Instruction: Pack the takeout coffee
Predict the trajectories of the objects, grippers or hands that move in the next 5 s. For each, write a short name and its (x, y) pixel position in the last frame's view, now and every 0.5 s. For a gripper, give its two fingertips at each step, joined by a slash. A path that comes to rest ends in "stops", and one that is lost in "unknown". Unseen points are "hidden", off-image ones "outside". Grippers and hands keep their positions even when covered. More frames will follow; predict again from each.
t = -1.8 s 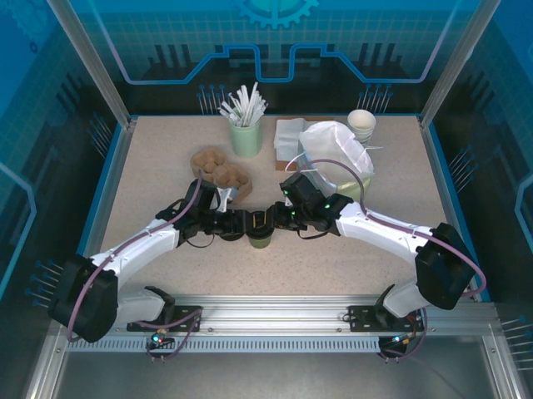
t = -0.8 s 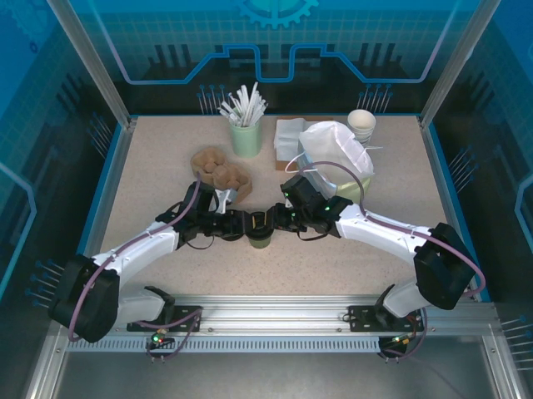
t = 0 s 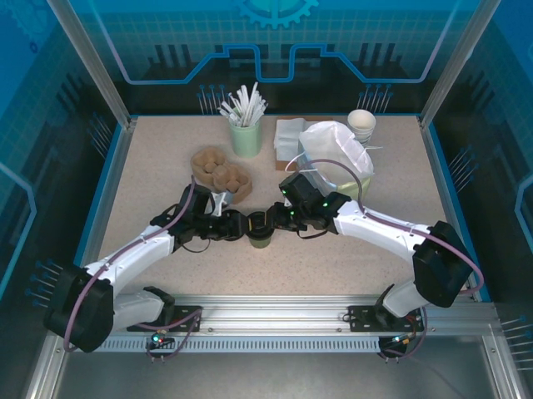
robot's left gripper: (238, 231)/(250, 228) (239, 230)/(250, 227) (240, 230)/(251, 227) (238, 226)/(250, 222) (234, 210)/(247, 206) (218, 195)/(235, 191) (200, 188)/(215, 178) (208, 183)/(220, 176) (212, 183)/(222, 177) (215, 182)/(223, 178) (219, 181)/(223, 179)
robot's right gripper: (269, 221)/(276, 222) (269, 220)/(276, 221) (269, 220)/(276, 221) (265, 217)/(275, 218) (260, 205)/(271, 206) (281, 186)/(291, 186) (338, 184)/(347, 185) (348, 193)/(356, 195) (346, 199)/(354, 201) stops

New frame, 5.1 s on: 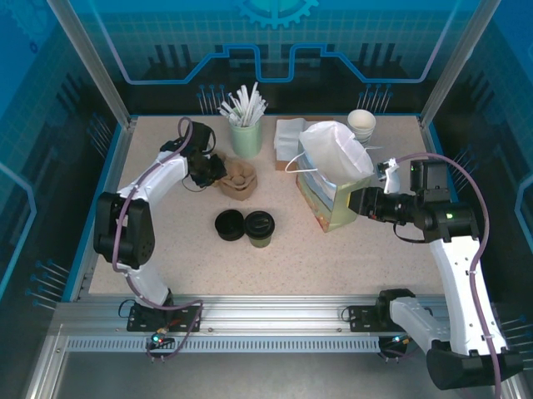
brown pulp cup carrier: (226, 169) (224, 165) (223, 145) (227, 129) (250, 139) (261, 147) (265, 150) (273, 151) (285, 162) (289, 177) (289, 184)
robot's left gripper: (219, 179)/(222, 177) (220, 171)/(221, 170) (220, 156)/(220, 156) (219, 145)/(219, 145) (237, 160)/(237, 160) (246, 166)/(246, 166) (251, 167)/(251, 167) (249, 167)/(253, 173) (243, 161)/(251, 172) (279, 172)/(286, 189) (282, 173)/(290, 194)
robot's right gripper: (346, 200)/(353, 203) (346, 199)/(353, 202) (348, 187)/(354, 189) (344, 170)/(348, 170) (320, 176)/(323, 172) (302, 176)/(305, 172) (297, 176)/(299, 174) (301, 173)/(301, 173) (313, 185)/(313, 185) (313, 196)/(314, 196) (312, 201)/(312, 201)

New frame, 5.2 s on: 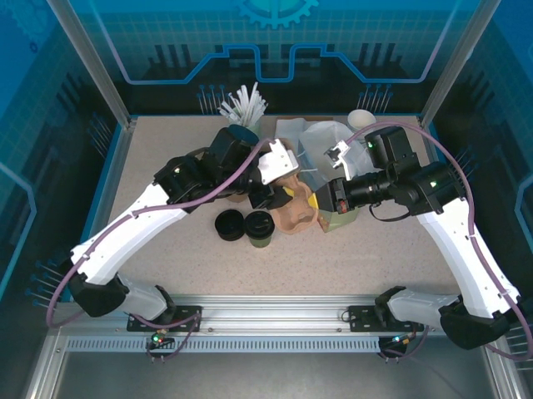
brown pulp cup carrier: (289, 185) (288, 185) (288, 183) (287, 181) (286, 179) (287, 176) (290, 176) (299, 179) (308, 182) (308, 187) (307, 192)
green paper bag with white handles: (332, 175) (332, 175) (332, 175) (332, 175) (332, 175) (331, 175) (329, 178) (328, 189) (326, 199) (323, 203) (320, 207)
robot's left gripper: (284, 172)/(292, 193) (287, 177)/(293, 193) (289, 178)/(294, 192) (286, 175)/(292, 187) (285, 175)/(291, 186) (286, 170)/(293, 182) (288, 170)/(294, 181) (297, 165)/(303, 177) (313, 178)/(318, 188) (316, 183)/(321, 192) (310, 190)/(315, 199)
robot's right gripper: (311, 202)/(311, 202) (311, 202)/(312, 202) (317, 199)/(323, 197) (362, 161)/(373, 161) (361, 149)/(375, 149) (358, 151)/(365, 150) (358, 151)/(358, 151) (361, 166)/(361, 166) (354, 181)/(355, 181) (347, 189)/(348, 189) (345, 193)/(345, 193)

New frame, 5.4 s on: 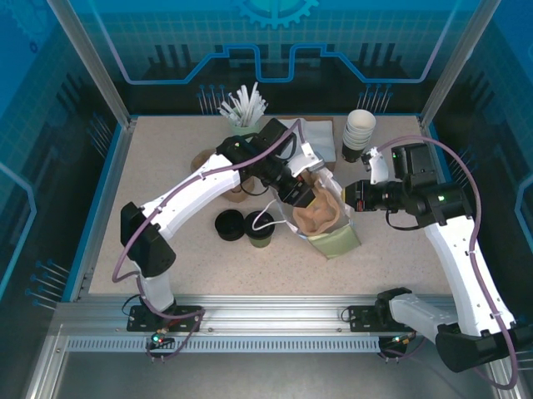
brown pulp cup carrier: (306, 196) (307, 197) (308, 198) (310, 202) (313, 209) (314, 211) (316, 213) (317, 216) (320, 217) (325, 218) (326, 218)
green paper bag with white handles: (317, 209) (317, 209) (318, 211) (318, 213) (319, 213) (320, 213) (322, 212) (323, 210) (329, 207) (339, 207) (341, 208)
robot's left gripper: (309, 195)/(314, 202) (309, 197)/(314, 204) (310, 201)/(315, 208) (312, 203)/(317, 210) (313, 205)/(319, 214) (320, 208)/(325, 217) (321, 202)/(328, 218) (319, 195)/(329, 214) (310, 179)/(322, 200) (289, 185)/(303, 206) (284, 188)/(298, 210)
robot's right gripper: (344, 195)/(344, 195) (341, 196)/(341, 196) (340, 198)/(340, 198) (341, 198)/(341, 198) (345, 198)/(345, 198) (351, 199)/(352, 199) (352, 199)/(353, 199) (352, 197)/(353, 198) (351, 190)/(359, 191) (360, 165)/(378, 165) (345, 169)/(362, 167)

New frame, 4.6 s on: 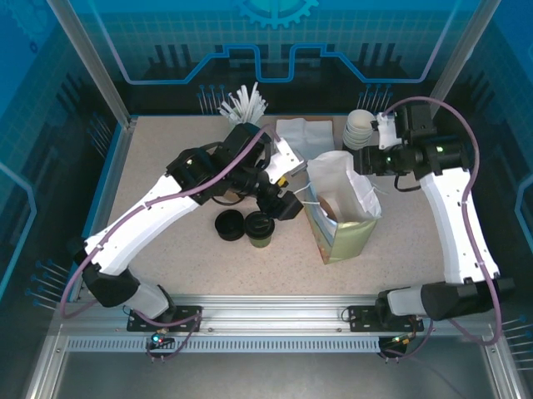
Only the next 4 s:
green paper bag with white handles: (341, 208) (341, 208) (341, 206) (341, 204) (335, 208) (329, 214) (325, 217) stops
robot's left gripper: (287, 186)/(302, 207) (284, 189)/(298, 210) (284, 188)/(299, 209) (288, 185)/(302, 207) (309, 188)/(322, 198) (329, 210)/(341, 214) (321, 221)/(332, 223) (324, 226)/(335, 228) (322, 231)/(333, 233)
robot's right gripper: (358, 164)/(376, 163) (345, 170)/(359, 169) (353, 165)/(354, 165) (363, 168)/(364, 169) (357, 178)/(358, 178) (360, 180)/(361, 180) (356, 187)/(356, 187) stops

